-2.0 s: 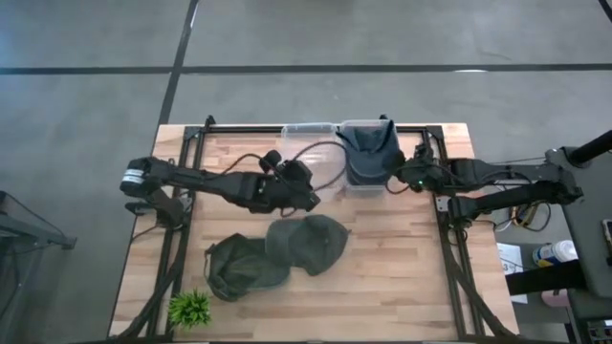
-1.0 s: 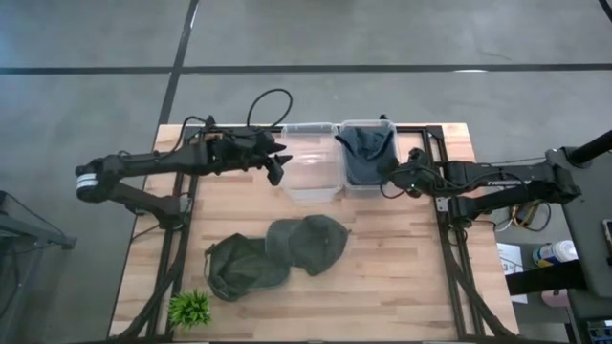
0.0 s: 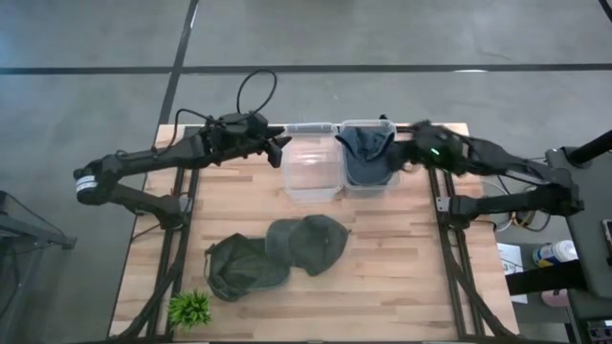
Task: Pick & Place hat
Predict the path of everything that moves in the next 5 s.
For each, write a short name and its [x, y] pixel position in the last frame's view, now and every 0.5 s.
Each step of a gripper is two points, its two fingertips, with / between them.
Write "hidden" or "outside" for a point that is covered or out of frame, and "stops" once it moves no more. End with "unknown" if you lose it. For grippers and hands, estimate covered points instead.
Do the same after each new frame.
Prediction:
robot's left gripper: [284, 130]/[291, 137] [280, 129]/[287, 135] [279, 130]/[286, 136] [278, 132]/[285, 139] [299, 140]/[304, 147] [333, 137]/[337, 146] [343, 140]/[346, 149] [338, 133]/[341, 142] [302, 137]/[305, 147] [264, 168]/[269, 175] [255, 207]/[260, 212]
robot's right gripper: [385, 147]/[390, 145] [369, 138]/[370, 137] [364, 156]/[364, 156] [360, 138]/[360, 138] [377, 136]/[377, 136] [389, 139]/[389, 139] [390, 149]/[390, 149] [383, 147]/[383, 147] [395, 136]/[400, 134] [382, 165]/[391, 162] [371, 215]/[381, 214]

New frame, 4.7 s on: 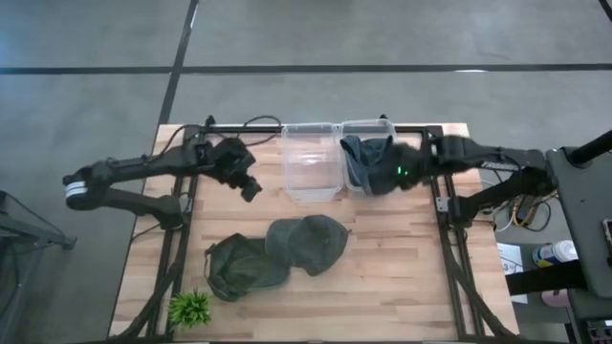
gray-green cap: [308, 244] [308, 244] [310, 246] [312, 249] [312, 254] [315, 257] [314, 256] [305, 246] [298, 224] [294, 194] [290, 165]
robot's left gripper: [257, 183]/[262, 189] [254, 218]/[259, 222] [262, 234]/[268, 238] [275, 241]/[282, 244] [264, 235]/[270, 239] [278, 241]/[284, 245] [286, 240]/[290, 244] [296, 232]/[300, 237] [297, 237]/[298, 239] [277, 219]/[277, 220] [267, 177]/[267, 178]
robot's right gripper: [379, 186]/[388, 184] [362, 224]/[371, 223] [348, 235]/[355, 233] [339, 248]/[346, 246] [337, 251]/[344, 248] [334, 257]/[341, 255] [329, 253]/[336, 251] [317, 246]/[324, 243] [311, 244]/[317, 240] [340, 252]/[345, 244] [346, 198]/[353, 194]

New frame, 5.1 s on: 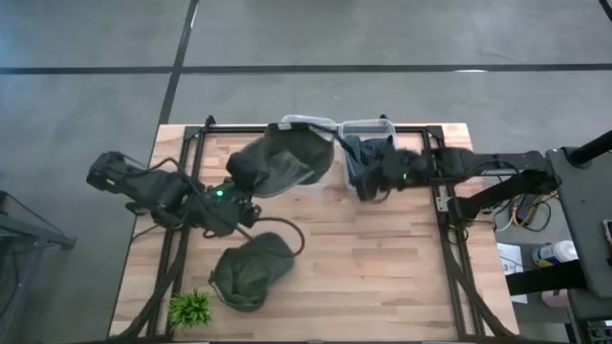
gray-green cap: [289, 159] [298, 169] [295, 189] [295, 194] [296, 190] [298, 189] [301, 189] [297, 171] [296, 150] [304, 160] [306, 167]
robot's left gripper: [267, 174]/[267, 175] [282, 184]/[281, 184] [284, 202]/[284, 203] [283, 205]/[283, 205] [285, 201]/[285, 201] [291, 199]/[291, 199] [294, 198]/[294, 199] [290, 183]/[290, 184] [291, 155]/[291, 156] [306, 166]/[306, 167] [306, 173]/[306, 179]
robot's right gripper: [349, 184]/[356, 180] [341, 164]/[348, 161] [314, 179]/[318, 176] [305, 196]/[308, 193] [322, 179]/[324, 177] [326, 160]/[329, 158] [301, 199]/[303, 196] [322, 164]/[324, 161] [351, 146]/[354, 143] [354, 152]/[357, 149] [355, 150]/[358, 147]

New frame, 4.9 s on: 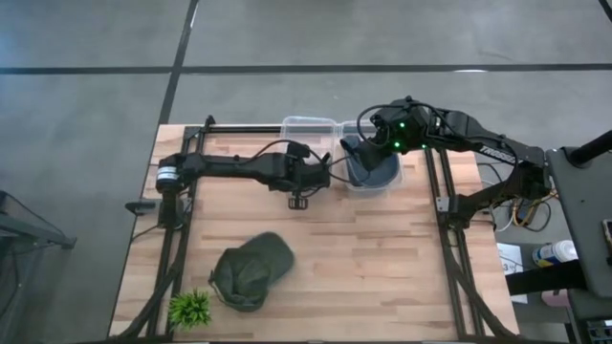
robot's left gripper: [306, 174]/[306, 177] [301, 170]/[301, 177] [299, 181]/[300, 189] [291, 176]/[291, 184] [248, 215]/[248, 222] [248, 245]/[248, 252] [259, 249]/[259, 256] [270, 254]/[270, 260] [274, 252]/[274, 258] [284, 249]/[285, 255] [269, 247]/[269, 253]
robot's right gripper: [354, 151]/[358, 148] [355, 151]/[359, 148] [356, 151]/[360, 148] [356, 156]/[360, 153] [345, 189]/[348, 187] [332, 235]/[335, 234] [313, 265]/[316, 266] [294, 269]/[298, 271] [296, 269]/[302, 271] [294, 262]/[300, 265] [296, 268]/[303, 270]

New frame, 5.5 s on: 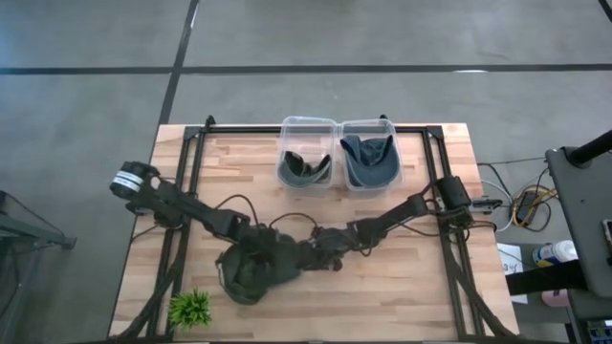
dark green cap: [260, 267] [268, 266] [276, 264] [275, 258] [277, 230] [286, 202] [285, 191] [276, 194] [273, 192] [273, 189] [273, 185]
robot's left gripper: [274, 262]/[275, 268] [283, 260]/[283, 266] [291, 261]/[292, 267] [286, 256]/[285, 263] [264, 214]/[265, 221] [232, 202]/[235, 210] [267, 207]/[270, 215] [267, 187]/[271, 194] [266, 181]/[271, 188] [250, 186]/[253, 193] [275, 200]/[278, 208]
robot's right gripper: [297, 270]/[304, 272] [305, 273]/[313, 274] [303, 265]/[311, 267] [303, 252]/[303, 252] [304, 215]/[304, 215] [316, 183]/[316, 183] [311, 187]/[312, 187] [289, 199]/[289, 199] [289, 198]/[289, 198] [292, 192]/[292, 192] [292, 187]/[292, 187]

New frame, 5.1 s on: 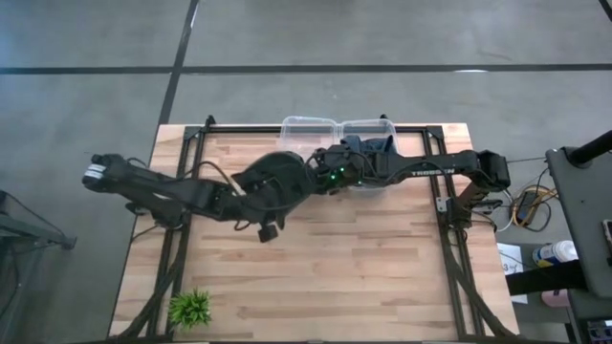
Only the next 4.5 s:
dark green cap: [273, 184] [284, 215] [297, 239] [310, 253] [313, 257] [312, 254] [307, 246] [323, 165] [325, 95] [308, 64]
robot's left gripper: [283, 199]/[285, 207] [266, 191]/[268, 199] [274, 198]/[275, 204] [294, 223]/[294, 227] [307, 227]/[307, 231] [302, 233]/[302, 233] [292, 232]/[292, 232] [312, 159]/[312, 159] [278, 88]/[277, 88] [282, 88]/[282, 87]
robot's right gripper: [292, 189]/[292, 189] [300, 200]/[300, 200] [318, 230]/[318, 230] [329, 247]/[329, 247] [328, 247]/[328, 247] [326, 243]/[326, 243] [332, 232]/[335, 229] [367, 169]/[376, 166] [371, 124]/[381, 126] [313, 116]/[319, 120]

